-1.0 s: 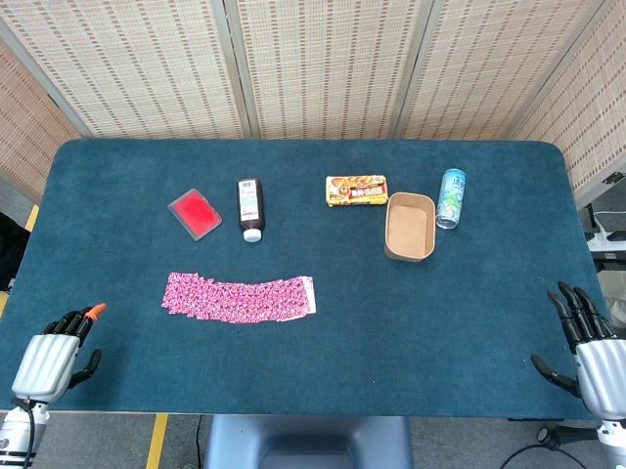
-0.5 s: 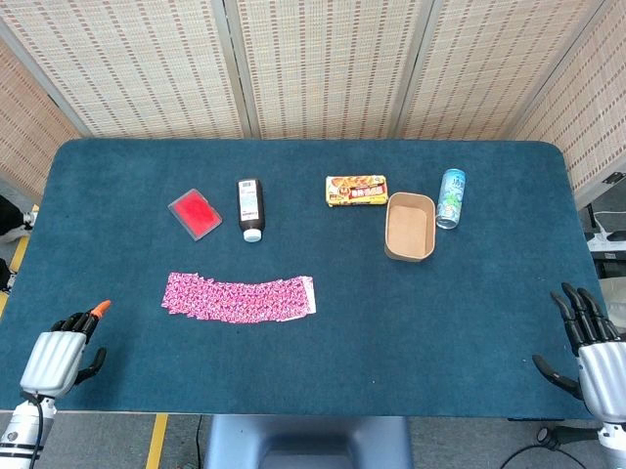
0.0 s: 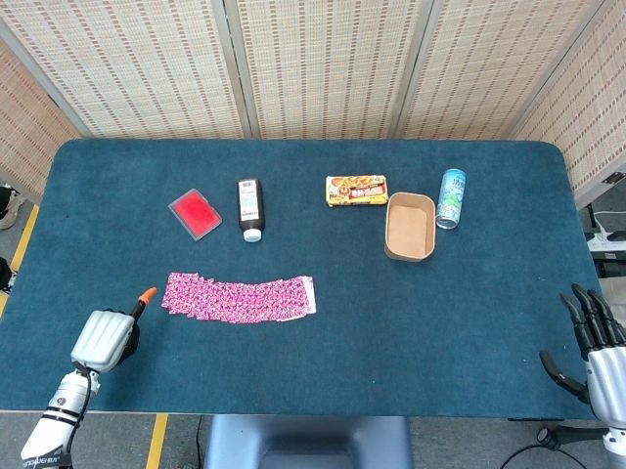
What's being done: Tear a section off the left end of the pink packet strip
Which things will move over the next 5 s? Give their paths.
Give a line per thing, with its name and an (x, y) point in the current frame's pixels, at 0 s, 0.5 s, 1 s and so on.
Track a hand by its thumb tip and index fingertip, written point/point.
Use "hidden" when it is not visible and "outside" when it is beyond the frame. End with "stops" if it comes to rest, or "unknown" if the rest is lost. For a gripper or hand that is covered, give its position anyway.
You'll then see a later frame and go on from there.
pink patterned card: (176, 291) (176, 291) (175, 290) (158, 286) (146, 292) (145, 292) (130, 296) (115, 305) (119, 302) stops
left robot hand: (135, 326)/(155, 288) (156, 327)/(178, 296) (159, 328)/(180, 295) (143, 324)/(159, 295) (120, 323)/(132, 294) (124, 322)/(136, 293) (113, 321)/(121, 297) (110, 319)/(116, 296) (140, 320)/(155, 287) (154, 328)/(171, 298) (153, 328)/(169, 296)

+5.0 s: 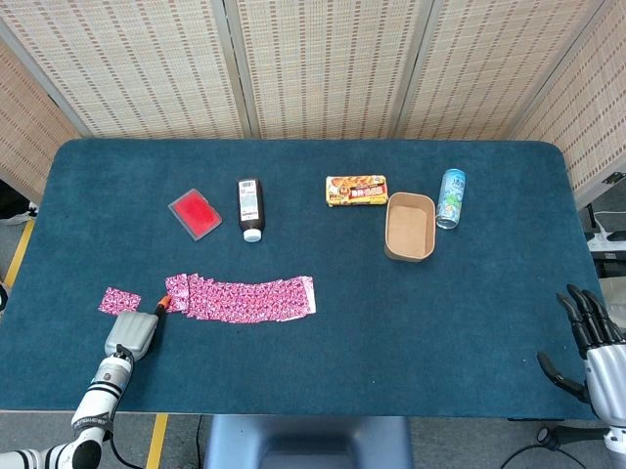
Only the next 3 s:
pink patterned card: (177, 293) (173, 291) (176, 292) (174, 291) (162, 285) (137, 277) (131, 277)
left robot hand: (153, 328)/(169, 296) (140, 319)/(154, 287) (149, 322)/(164, 291) (160, 331)/(181, 302) (154, 327)/(172, 296) (137, 317)/(148, 286) (139, 312)/(151, 278)

